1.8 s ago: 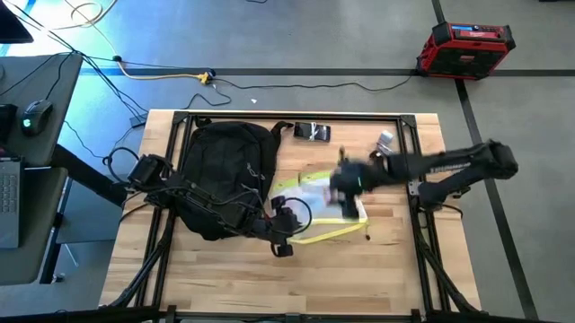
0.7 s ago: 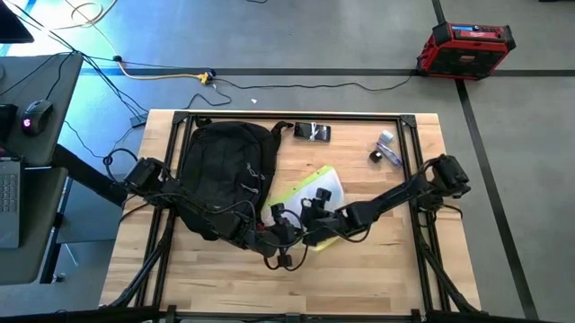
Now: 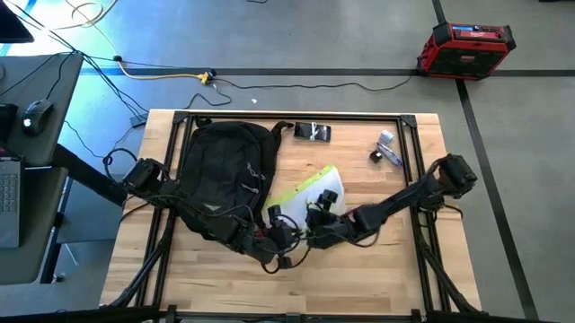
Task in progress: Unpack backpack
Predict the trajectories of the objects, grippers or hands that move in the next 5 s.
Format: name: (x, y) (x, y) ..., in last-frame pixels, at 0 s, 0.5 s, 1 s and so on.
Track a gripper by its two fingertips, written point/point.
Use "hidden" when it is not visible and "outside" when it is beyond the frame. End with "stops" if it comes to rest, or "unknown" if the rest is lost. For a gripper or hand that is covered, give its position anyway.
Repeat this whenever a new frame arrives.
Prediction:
robot's right gripper: (300, 223)/(307, 202) (317, 253)/(317, 233) (320, 239)/(329, 223) (320, 230)/(330, 217) (319, 229)/(325, 222) (294, 229)/(298, 220) (289, 215)/(299, 198) (304, 237)/(308, 216) (350, 173)/(365, 162) (365, 148)/(381, 139) (368, 166)/(382, 158)

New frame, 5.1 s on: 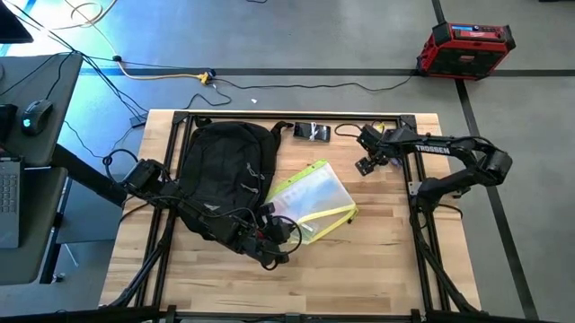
robot's right gripper: (367, 167)/(380, 158) (360, 157)/(373, 151) (360, 153)/(374, 151) (359, 156)/(372, 154) (359, 159)/(365, 157) (335, 211)/(337, 206) (310, 232)/(311, 226) (291, 215)/(296, 206) (299, 224)/(304, 212) (334, 197)/(343, 185) (379, 137)/(392, 132)

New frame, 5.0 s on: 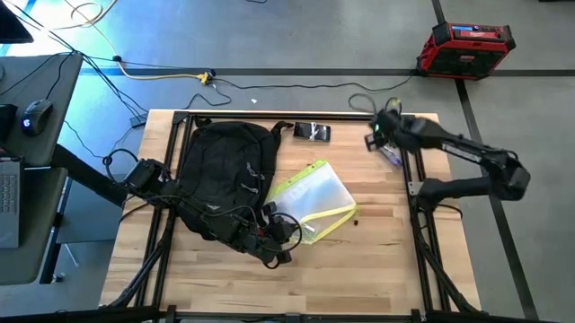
small silver-white box: hidden (385, 138) hidden hidden (329, 223) (314, 233) hidden hidden hidden hidden hidden
robot's right gripper: (379, 137)/(392, 132) (379, 136)/(390, 131) (380, 141)/(385, 138) (367, 142)/(370, 139) (328, 223)/(329, 218) (304, 221)/(306, 216) (298, 204)/(302, 199) (294, 210)/(299, 201) (310, 221)/(313, 210) (322, 223)/(327, 214) (317, 221)/(323, 209)

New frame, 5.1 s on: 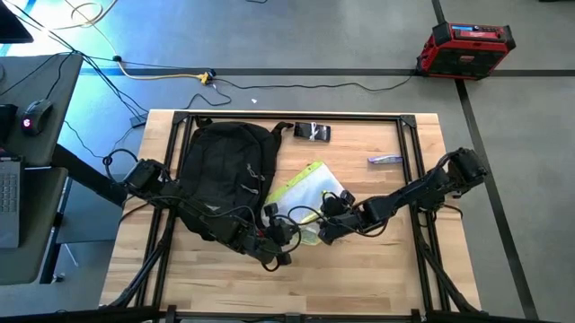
translucent pouch with yellow-green zipper: (308, 203) (308, 202) (309, 201) (309, 200) (305, 196) stops
robot's right gripper: (317, 221)/(324, 208) (320, 224)/(331, 211) (324, 224)/(335, 214) (323, 224)/(331, 214) (294, 213)/(302, 201) (289, 205)/(301, 189) (301, 224)/(308, 206) (292, 214)/(300, 198) (329, 238)/(330, 218) (366, 171)/(372, 155) (373, 165)/(378, 154)

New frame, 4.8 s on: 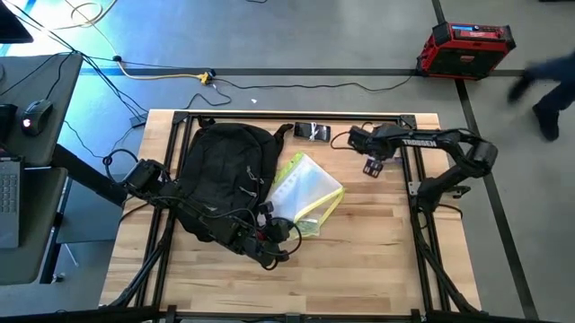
slim purple and white packet: (385, 160) (379, 163) (368, 173) (357, 184) hidden hidden hidden (314, 230) hidden (310, 194) (312, 192)
robot's right gripper: (377, 163)/(383, 150) (375, 163)/(377, 160) (355, 174)/(355, 174) (347, 186)/(347, 186) (353, 181)/(353, 170) (355, 184)/(355, 180) (363, 205)/(363, 205) (324, 230)/(324, 230) (307, 198)/(307, 198) (304, 208)/(306, 198) (322, 229)/(319, 218)

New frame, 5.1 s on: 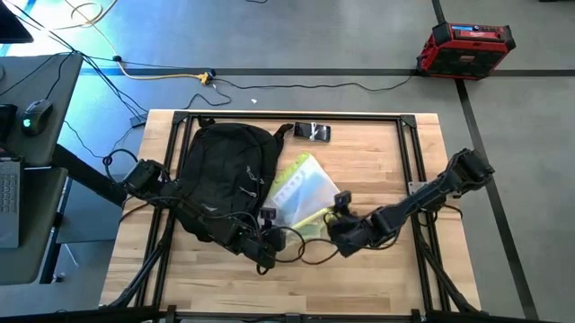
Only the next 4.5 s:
slim purple and white packet: (313, 192) (316, 193) (318, 192) (321, 194) (324, 196) (326, 194) (325, 193) stops
robot's left gripper: (285, 233)/(285, 233) (285, 238)/(285, 238) (286, 224)/(286, 224) (284, 207)/(284, 207) (288, 226)/(288, 226) (295, 229)/(295, 229) (295, 229)/(295, 229) (295, 229)/(295, 229) stops
robot's right gripper: (328, 219)/(327, 208) (354, 208)/(349, 201) (341, 211)/(339, 206) (344, 222)/(344, 222) (339, 243)/(339, 243) (334, 232)/(336, 225) (339, 216)/(343, 209) (338, 216)/(341, 211) (318, 216)/(318, 216) (310, 195)/(310, 194)

